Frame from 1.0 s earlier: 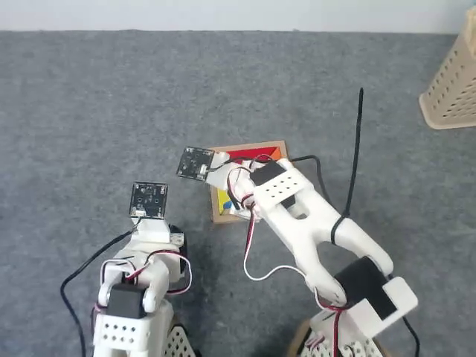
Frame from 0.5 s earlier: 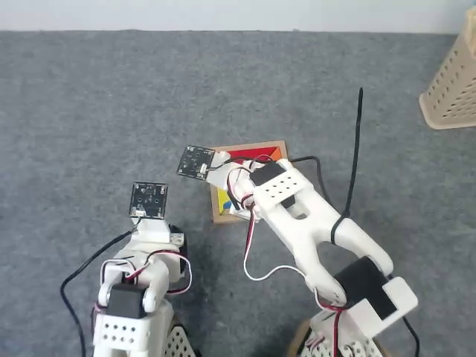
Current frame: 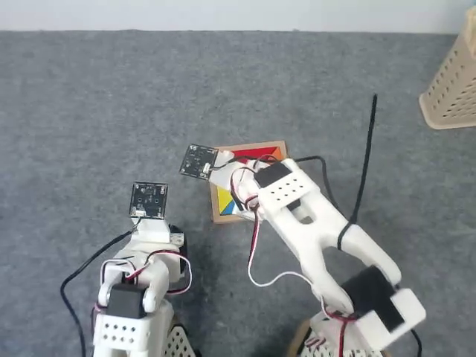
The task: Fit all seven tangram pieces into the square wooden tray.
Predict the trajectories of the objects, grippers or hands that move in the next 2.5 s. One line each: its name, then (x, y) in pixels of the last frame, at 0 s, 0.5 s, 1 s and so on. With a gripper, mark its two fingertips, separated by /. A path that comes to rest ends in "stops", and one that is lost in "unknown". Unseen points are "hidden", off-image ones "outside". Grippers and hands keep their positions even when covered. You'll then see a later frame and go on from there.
right gripper: (238, 182)/(234, 188) (254, 170)/(248, 175) (300, 195)/(294, 198) (337, 217)/(330, 219) (347, 224)/(339, 226) (347, 225)/(340, 227)

